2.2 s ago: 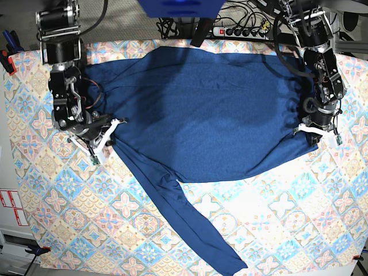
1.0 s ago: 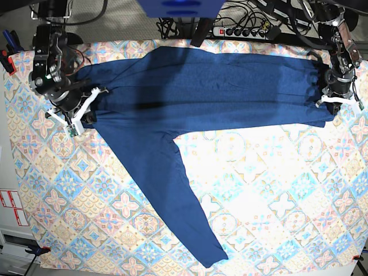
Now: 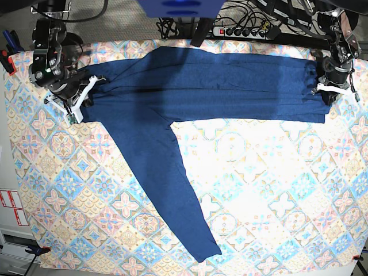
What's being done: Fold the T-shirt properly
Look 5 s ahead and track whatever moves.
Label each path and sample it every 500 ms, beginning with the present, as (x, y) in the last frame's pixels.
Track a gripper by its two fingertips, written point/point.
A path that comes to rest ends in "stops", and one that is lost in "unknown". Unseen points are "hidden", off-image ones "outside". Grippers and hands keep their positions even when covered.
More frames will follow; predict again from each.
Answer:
dark blue long-sleeved T-shirt: (190, 110) (190, 110) (190, 110) (190, 110) (190, 110) (190, 110) (190, 110) (192, 109) (193, 107) (195, 103) (197, 99)
robot's left gripper: (323, 101)/(323, 102) (324, 101)/(322, 101) (324, 99)/(318, 103) (319, 106)/(313, 109) (321, 101)/(307, 109) (328, 111)/(313, 119) (325, 117)/(310, 126) stops
robot's right gripper: (89, 97)/(89, 97) (92, 95)/(82, 98) (117, 149)/(106, 153) (127, 158)/(117, 161) (134, 154)/(124, 157) (143, 157)/(130, 161) (141, 153)/(129, 155) (158, 147)/(152, 150) (155, 140)/(155, 140) (164, 129)/(164, 130) (190, 85)/(190, 85)

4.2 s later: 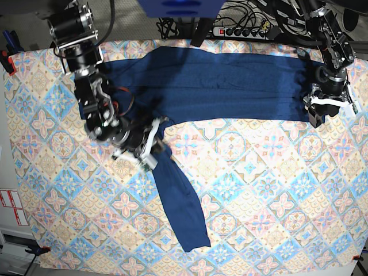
dark blue long-sleeved T-shirt: (194, 106) (196, 102) (198, 98) (200, 94) (200, 94) (200, 94) (200, 94) (200, 94) (200, 94) (202, 93) (204, 92)
robot's left gripper: (325, 115)/(310, 124) (325, 115)/(310, 123) (323, 112)/(309, 121) (321, 109)/(307, 118) (312, 126)/(295, 133) (258, 160)/(238, 160) (213, 168)/(194, 168) (213, 165)/(195, 167) (199, 161)/(184, 161) (191, 156)/(187, 156) (212, 163)/(211, 163)
robot's right gripper: (158, 143)/(158, 143) (173, 108)/(172, 109) (192, 85)/(191, 85) (211, 81)/(210, 85) (164, 127)/(161, 131) (143, 130)/(139, 133) (136, 129)/(132, 132) stops

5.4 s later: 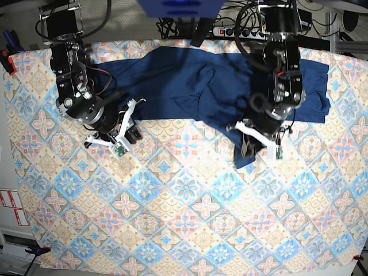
robot's left gripper: (238, 152)/(238, 152) (272, 132)/(272, 132) (305, 106)/(304, 107) (313, 100)/(313, 100) (323, 84)/(315, 87) (342, 86)/(333, 91) (336, 92)/(326, 93) (334, 90)/(320, 92) (328, 89)/(314, 91) (335, 88)/(321, 90) (320, 93)/(305, 94)

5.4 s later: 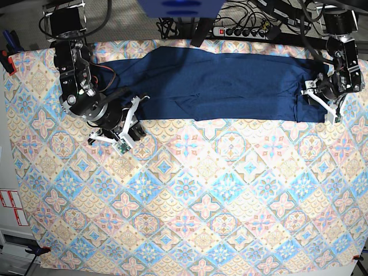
dark blue long-sleeved T-shirt: (204, 87) (204, 87) (203, 87) (202, 87) (199, 87) (191, 87) (183, 87) (177, 87) (173, 86) stops
robot's left gripper: (317, 91)/(303, 93) (332, 92)/(318, 94) (324, 88)/(309, 90) (315, 84)/(300, 84) (307, 89)/(305, 89) (304, 102)/(302, 102) (262, 107)/(260, 106) (224, 96)/(222, 96) (210, 89)/(203, 85) (242, 91)/(227, 83) (207, 67)/(194, 55)
robot's right gripper: (140, 128)/(136, 130) (140, 128)/(136, 130) (138, 128)/(134, 131) (138, 128)/(134, 131) (138, 128)/(134, 131) (138, 127)/(134, 130) (118, 130)/(114, 132) (105, 136)/(101, 138) stops

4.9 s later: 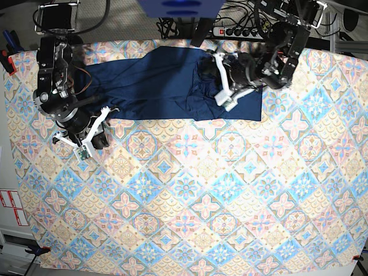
dark blue long-sleeved T-shirt: (173, 86) (173, 86) (173, 86) (173, 86) (173, 86) (173, 86) (173, 86) (175, 86) (181, 86) (186, 86) (188, 86)
robot's left gripper: (213, 72)/(201, 61) (202, 73)/(190, 61) (228, 86)/(219, 80) (187, 109)/(178, 103) (230, 108)/(220, 103) (274, 99)/(274, 99) (273, 95)/(273, 95) stops
robot's right gripper: (106, 137)/(101, 139) (106, 137)/(102, 139) (106, 137)/(102, 139) (106, 137)/(102, 139) (95, 126)/(90, 128) (84, 99)/(71, 102) (84, 94)/(73, 94) (93, 92)/(81, 91) (125, 87)/(113, 88) (139, 81)/(127, 83) (136, 78)/(132, 78)

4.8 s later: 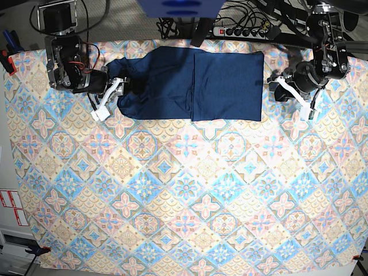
dark blue long-sleeved T-shirt: (189, 86) (187, 86) (176, 94) (179, 95) (185, 93) (193, 92) (193, 93) (191, 91) (191, 92) (193, 93) (194, 93)
robot's right gripper: (143, 77)/(132, 78) (127, 86)/(125, 85) (112, 108)/(110, 108) (99, 121)/(98, 121) (139, 111)/(137, 112) (189, 94)/(187, 96) (191, 104)/(189, 106) (195, 97)/(187, 105) (161, 114)/(155, 119) (179, 91)/(175, 96) (193, 76)/(189, 81)

